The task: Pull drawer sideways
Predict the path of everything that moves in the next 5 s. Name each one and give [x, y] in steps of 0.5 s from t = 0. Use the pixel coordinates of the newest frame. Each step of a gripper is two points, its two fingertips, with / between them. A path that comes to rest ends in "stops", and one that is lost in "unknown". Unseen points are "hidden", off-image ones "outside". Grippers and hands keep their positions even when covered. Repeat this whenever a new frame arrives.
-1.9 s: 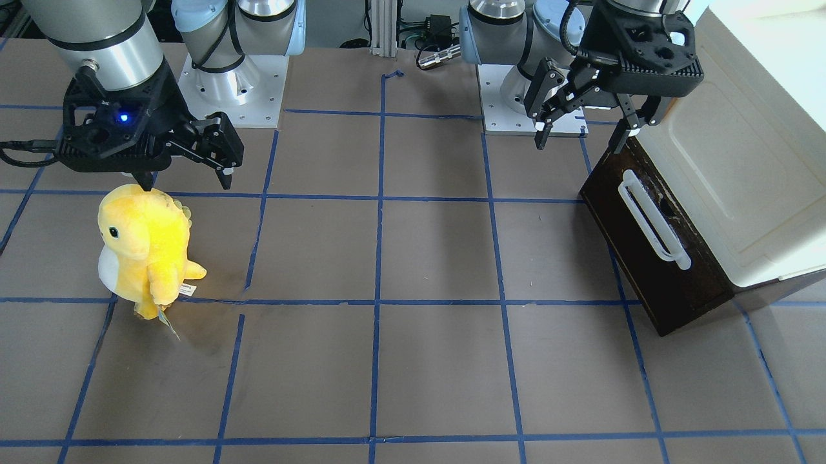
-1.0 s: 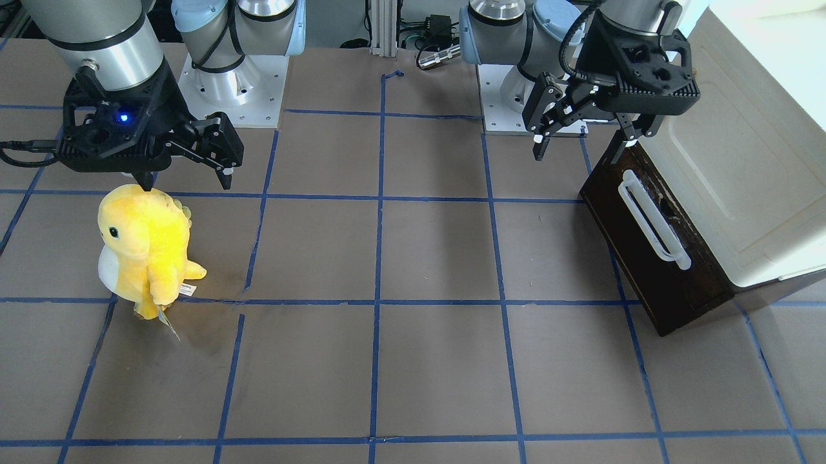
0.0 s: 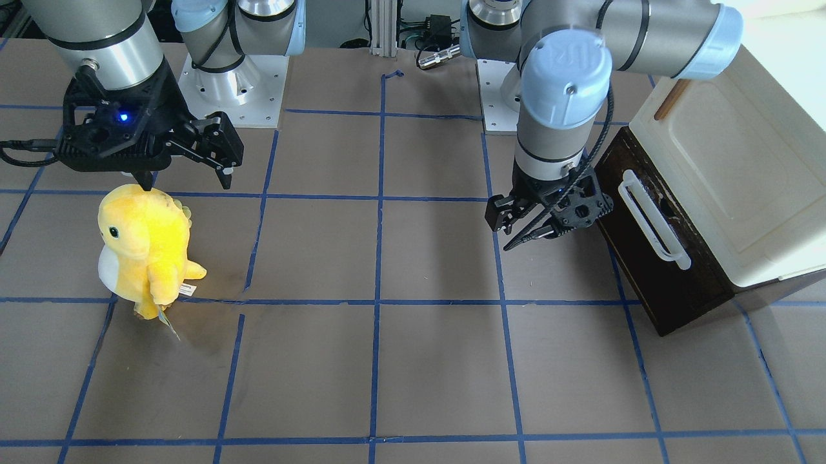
robot's left gripper: [555, 201]/[506, 224] [593, 205]/[546, 231] [638, 211]/[593, 234] [641, 218]/[601, 236] [651, 221]/[611, 236] [664, 223]/[624, 237] [671, 224]/[632, 237] [672, 224]/[636, 235] [671, 225]/[640, 234] stops

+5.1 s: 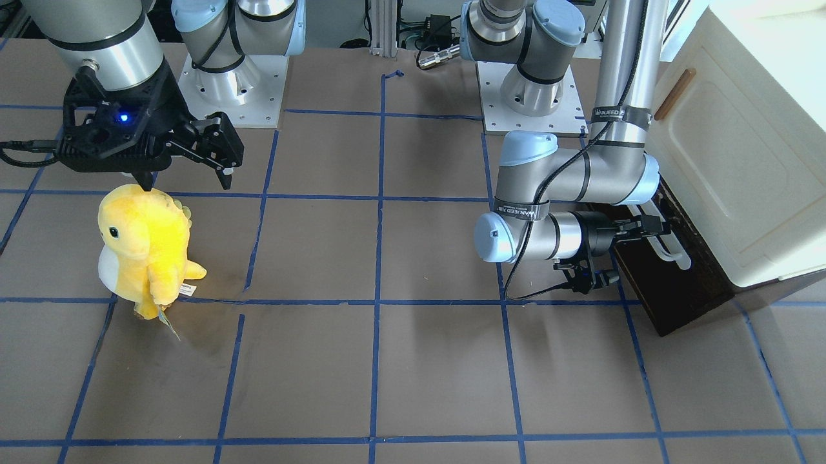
dark wooden drawer with white handle: [702, 220] [702, 220] [702, 220] [702, 220] [702, 220] [700, 221] [696, 222] [692, 223] [686, 225] [680, 226] [673, 228]
robot's left gripper: [668, 227]/[646, 234] [667, 227]/[648, 233] [665, 228]/[649, 233] [664, 228]/[650, 233] [662, 229]/[652, 232] [662, 231]/[652, 234] [658, 232]/[649, 235] [651, 233]/[641, 236] [645, 235]/[635, 238] [637, 240]/[627, 243] [629, 245]/[618, 248]

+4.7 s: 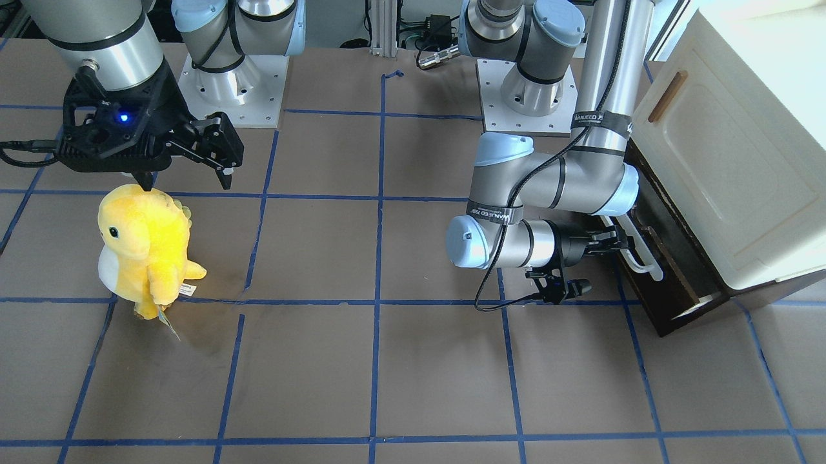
dark wooden drawer with white handle: [678, 227] [671, 229] [664, 231] [658, 233] [651, 234] stops
robot's left gripper: [634, 242]/[624, 245] [627, 245]/[616, 249] [618, 247]/[608, 251] [609, 249]/[599, 252] [604, 249]/[594, 252] [605, 249]/[593, 252] [604, 246]/[570, 255] [562, 238]/[518, 246] [567, 198]/[514, 206] [557, 148]/[501, 149] [586, 143]/[530, 140]

